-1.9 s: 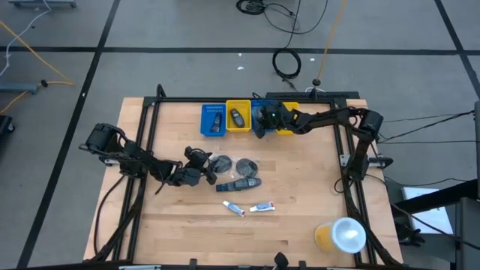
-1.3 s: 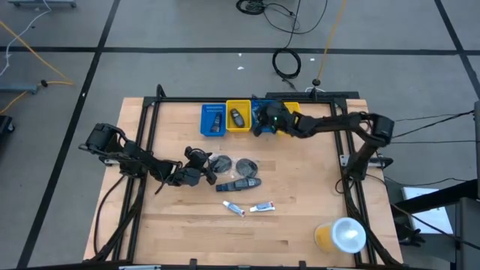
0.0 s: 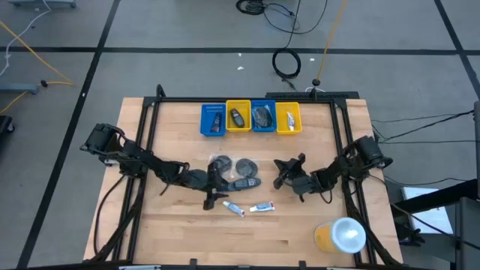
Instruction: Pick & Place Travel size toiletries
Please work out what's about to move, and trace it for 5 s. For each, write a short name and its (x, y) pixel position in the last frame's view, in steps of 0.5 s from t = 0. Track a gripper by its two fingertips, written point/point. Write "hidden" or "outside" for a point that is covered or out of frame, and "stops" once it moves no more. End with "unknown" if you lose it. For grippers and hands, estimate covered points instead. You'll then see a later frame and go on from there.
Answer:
small dark bottle: (227, 187) (227, 187) (227, 187) (227, 187) (226, 186) (219, 179) (209, 151) (214, 121) stops
black disc in clear wrapper: (221, 164) (221, 164) (221, 164) (221, 164) (221, 164) (219, 161) (215, 150) stops
robot's left gripper: (230, 184)/(229, 195) (224, 179)/(226, 192) (224, 182)/(225, 193) (224, 182)/(225, 192) (224, 184)/(224, 190) (211, 182)/(213, 188) (210, 151)/(215, 155) (209, 118)/(214, 120) (211, 119)/(216, 121) (204, 119)/(210, 121) (205, 121)/(212, 123)

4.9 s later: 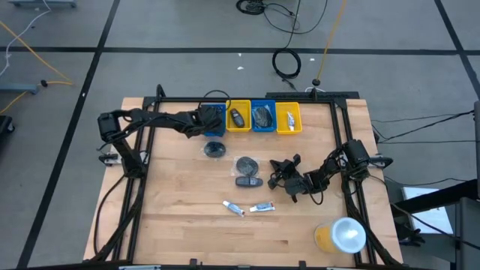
black disc in clear wrapper: (247, 167) (247, 167) (247, 167) (247, 167) (247, 167) (247, 167) (246, 166) (246, 165) (246, 162) (252, 145) (257, 129)
robot's left gripper: (206, 121)/(212, 123) (209, 119)/(220, 123) (210, 123)/(220, 132) (213, 147)/(219, 157) (207, 152)/(213, 161) (206, 157)/(212, 166) (218, 163)/(224, 174) (226, 157)/(232, 168) (232, 155)/(238, 165) (234, 156)/(240, 166) (216, 148)/(224, 158)
robot's right gripper: (270, 161)/(270, 161) (270, 161)/(270, 161) (269, 162)/(269, 162) (269, 163)/(269, 163) (258, 166)/(259, 166) (260, 166)/(263, 160) (266, 174)/(268, 162) (260, 174)/(258, 162) (254, 170)/(251, 161) (253, 166)/(252, 164) (256, 152)/(256, 151)

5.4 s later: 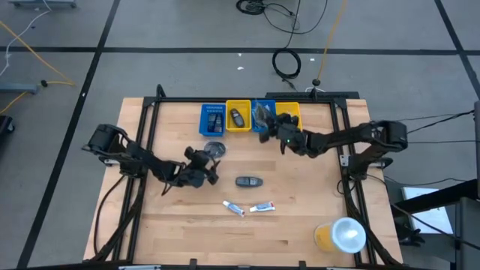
robot's right gripper: (266, 118)/(268, 117) (262, 115)/(264, 115) (261, 113)/(265, 113) (264, 113)/(271, 112) (265, 117)/(267, 115) (267, 111)/(267, 110) (264, 114)/(264, 114) (261, 112)/(261, 112) (259, 135)/(259, 135) (258, 184)/(259, 172) (249, 190)/(249, 177)

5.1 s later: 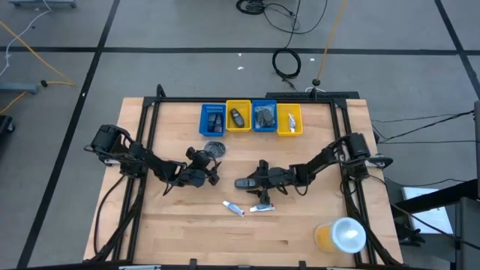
gray roll-on deodorant: (247, 183) (244, 152) (241, 122) (241, 111) (242, 113) stops
small white toothpaste tube: (263, 207) (263, 207) (263, 207) (263, 207) (263, 207) (263, 207) (263, 207) (263, 207) (263, 202) (268, 175) (272, 148)
robot's right gripper: (246, 191)/(246, 178) (239, 175)/(242, 166) (234, 119)/(241, 113) (237, 114)/(244, 110) (236, 112)/(244, 107) (233, 115)/(239, 109) (246, 161)/(248, 154) (264, 210)/(262, 197) (261, 214)/(259, 201) (261, 211)/(260, 203) (258, 179)/(260, 174)

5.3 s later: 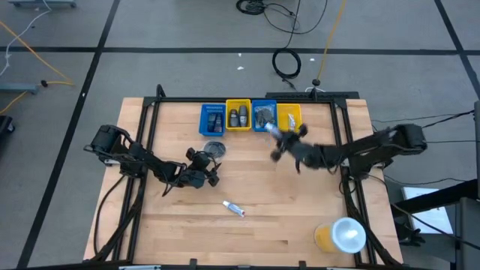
black disc in clear wrapper: (215, 149) (215, 149) (215, 149) (215, 149) (215, 149) (215, 149) (216, 148) (223, 158) (234, 171) (238, 178) (240, 180)
small white toothpaste tube: (275, 132) (285, 119) (286, 120) (285, 122) stops
robot's left gripper: (213, 153)/(221, 163) (213, 153)/(221, 162) (213, 153)/(221, 162) (213, 153)/(221, 163) (215, 155)/(223, 165) (215, 151)/(222, 162) (216, 149)/(219, 158) (224, 163)/(224, 164) (236, 175)/(236, 175) (236, 179)/(236, 179) (237, 173)/(237, 173)
robot's right gripper: (272, 134)/(276, 131) (287, 119)/(290, 118) (285, 118)/(290, 117) (273, 120)/(279, 116) (256, 168)/(259, 162) (255, 175)/(257, 170) (255, 174)/(258, 169) (255, 174)/(258, 169) (251, 180)/(254, 173) (242, 187)/(244, 175) (242, 182)/(243, 179)

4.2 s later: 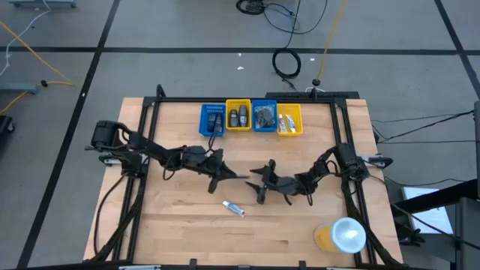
black disc in clear wrapper: (239, 176) (238, 178) (241, 181) (257, 139) (265, 118) stops
robot's left gripper: (237, 176)/(237, 177) (237, 177)/(237, 178) (237, 171)/(237, 174) (230, 165)/(233, 179) (226, 162)/(232, 175) stops
robot's right gripper: (246, 181)/(250, 171) (242, 184)/(243, 176) (244, 181)/(244, 180) (260, 150)/(261, 149) (266, 113)/(267, 112) (265, 117)/(266, 116) (263, 112)/(266, 109) (267, 101)/(273, 97) (267, 110)/(267, 110) (265, 105)/(265, 105) (249, 144)/(249, 144)

